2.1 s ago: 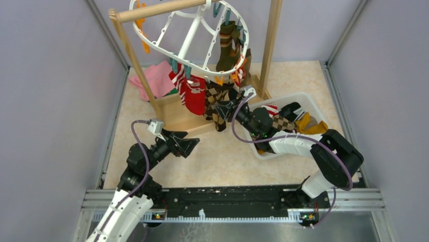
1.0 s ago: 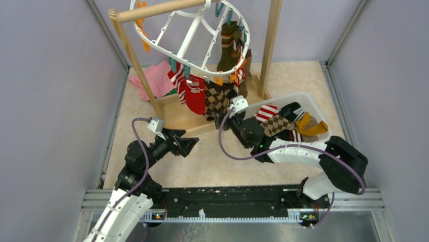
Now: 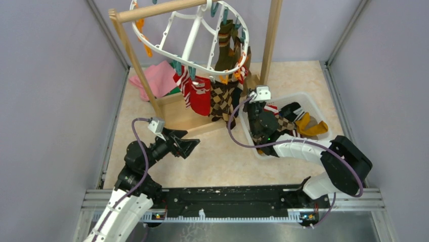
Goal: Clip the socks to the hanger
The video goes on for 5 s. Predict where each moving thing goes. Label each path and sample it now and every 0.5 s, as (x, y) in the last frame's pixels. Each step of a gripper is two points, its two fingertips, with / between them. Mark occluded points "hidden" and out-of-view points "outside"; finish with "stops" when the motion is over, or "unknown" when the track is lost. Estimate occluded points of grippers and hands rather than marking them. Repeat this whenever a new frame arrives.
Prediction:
white round clip hanger: (190, 35) (190, 35) (190, 35) (190, 35) (190, 35) (190, 35) (193, 32) (199, 30) (207, 33) (205, 36) (206, 37)
red sock with white pattern: (200, 96) (200, 96) (200, 96) (200, 96) (200, 96) (202, 96) (211, 95) (224, 93) (242, 84) (246, 85) (242, 84)
red and white striped sock: (183, 85) (183, 85) (183, 85) (183, 85) (183, 85) (184, 85) (194, 88) (211, 92) (232, 89) (238, 90) (234, 89)
dark brown argyle sock: (223, 102) (223, 102) (224, 102) (224, 102) (224, 102) (226, 101) (232, 99) (242, 93) (255, 81) (260, 77) (258, 80)
olive striped sock: (225, 46) (225, 46) (225, 46) (225, 46) (225, 46) (224, 45) (220, 43) (216, 40) (215, 44) (202, 53) (211, 51)
brown sock: (244, 66) (244, 66) (244, 66) (243, 66) (243, 66) (243, 64) (239, 58) (235, 49) (233, 43) (219, 51) (222, 50)
orange clothes clip: (139, 21) (139, 21) (139, 21) (139, 21) (139, 21) (139, 23) (152, 40) (173, 64) (197, 71) (205, 68) (202, 66)
robot's left gripper: (187, 132)/(199, 139) (190, 132)/(201, 141) (185, 124)/(198, 138) (183, 124)/(196, 139) (183, 125)/(196, 140) (184, 126)/(197, 141) (184, 126)/(197, 141) (186, 125)/(198, 141) stops
robot's right gripper: (249, 88)/(250, 88) (258, 79)/(259, 79) (248, 77)/(260, 75) (228, 91)/(242, 78) (212, 79)/(222, 65) (217, 76)/(226, 64) (227, 70)/(235, 61) (243, 63)/(253, 54) (262, 52)/(276, 44) (265, 53)/(284, 43) (269, 67)/(290, 56)

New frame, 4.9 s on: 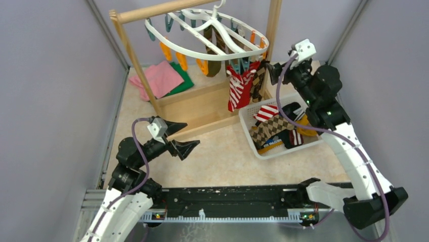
tan and brown checkered sock: (272, 128) (272, 128) (273, 127) (275, 123) (278, 120) (280, 116) (266, 116) (250, 120) (236, 139) (224, 154) (222, 155)
robot's left gripper: (188, 124)/(199, 140) (194, 129)/(204, 144) (196, 129)/(205, 143) (195, 130)/(205, 143) (195, 130)/(205, 143) (196, 130)/(206, 144) (203, 133)/(208, 150) (205, 131)/(208, 149) (216, 138)/(213, 148) (218, 140)/(217, 149) (218, 140)/(215, 146)
robot's right gripper: (267, 63)/(288, 52) (268, 97)/(287, 86) (269, 117)/(281, 117) (280, 125)/(291, 129) (285, 124)/(289, 126) (298, 107)/(298, 107) (297, 88)/(298, 88) (260, 108)/(260, 107) (234, 138)/(235, 137) (226, 146)/(226, 145) (225, 148)/(225, 147)

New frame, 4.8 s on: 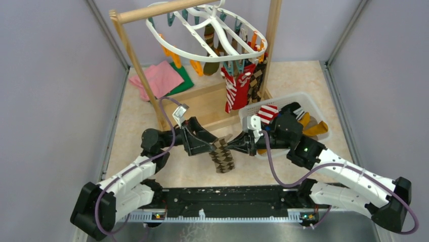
tan and brown checkered sock: (222, 155) (223, 155) (222, 149) (210, 142) (207, 137) (203, 128) (202, 130) (199, 130) (199, 127) (199, 125) (202, 129)
robot's left gripper: (219, 139)/(215, 147) (216, 141)/(214, 145) (216, 144)/(216, 144) (208, 134)/(208, 134) (205, 122)/(205, 122) (199, 120)/(199, 120) (198, 119)/(198, 119) (196, 123)/(196, 123) (196, 115)/(196, 115) stops
robot's right gripper: (224, 146)/(224, 145) (227, 148)/(227, 147) (227, 144)/(227, 143) (225, 147)/(229, 131) (207, 151)/(211, 131) (209, 139)/(217, 118) (208, 128)/(218, 109) (202, 103)/(216, 87) (194, 138)/(203, 122) (190, 130)/(203, 118) (194, 121)/(197, 119)

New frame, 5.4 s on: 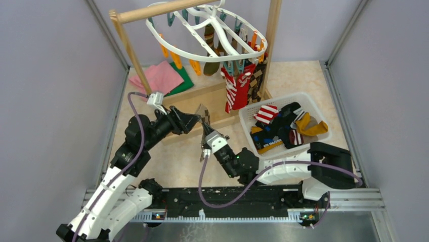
tan and brown checkered sock: (204, 131) (207, 147) (205, 167) (210, 170) (213, 169) (214, 173) (217, 174) (218, 168) (218, 156) (215, 148) (215, 146)
robot's left gripper: (191, 115)/(200, 116) (184, 129)/(196, 150) (198, 134)/(202, 160) (202, 155)/(202, 155) (204, 152)/(204, 152) (206, 150)/(206, 150) (206, 152)/(206, 152) (192, 123)/(200, 146) (186, 108)/(196, 123) (182, 71)/(193, 78) (190, 68)/(202, 69)
robot's right gripper: (202, 121)/(203, 121) (214, 138)/(214, 137) (205, 163)/(205, 162) (207, 164)/(207, 163) (210, 160)/(212, 148) (206, 162)/(209, 148) (207, 156)/(207, 155) (213, 157)/(213, 156) (213, 146)/(213, 145) (213, 136)/(213, 136) (215, 136)/(216, 136)

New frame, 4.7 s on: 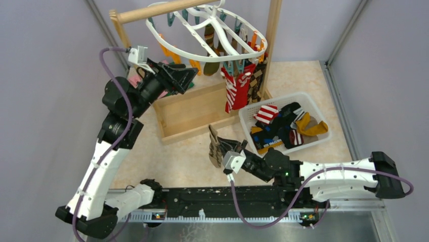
tan and brown checkered sock: (215, 147) (215, 145) (215, 145) (215, 145) (213, 141) (207, 120) (208, 106) (206, 100) (204, 98) stops
robot's left gripper: (184, 65)/(196, 68) (191, 67)/(202, 67) (194, 64)/(203, 65) (193, 60)/(201, 61) (196, 60)/(198, 61) (197, 61)/(199, 61) (197, 61)/(199, 61) stops
robot's right gripper: (214, 137)/(214, 137) (216, 136)/(216, 135) (216, 136)/(216, 135) (216, 135)/(216, 135) (213, 135)/(214, 134) (205, 105)/(205, 105) (208, 92)/(208, 92) (206, 87)/(206, 87) (201, 86)/(202, 86) (200, 85)/(201, 85) (204, 82)/(205, 82)

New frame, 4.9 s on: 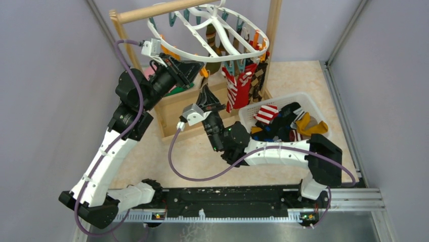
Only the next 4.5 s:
robot's left gripper: (200, 62)/(202, 62) (201, 63)/(203, 63) (202, 63)/(204, 64) (198, 62)/(207, 65) (190, 68)/(202, 74) (182, 86)/(194, 95) (183, 113)/(196, 123) (186, 124)/(201, 133) (184, 122)/(200, 134) (185, 125)/(200, 138)
robot's right gripper: (203, 84)/(203, 83) (206, 81)/(207, 81) (207, 80)/(208, 80) (207, 80)/(208, 80) (205, 82)/(212, 79) (210, 101)/(228, 89) (222, 123)/(239, 108) (252, 116)/(268, 113) (268, 117)/(280, 121) (290, 115)/(302, 121)

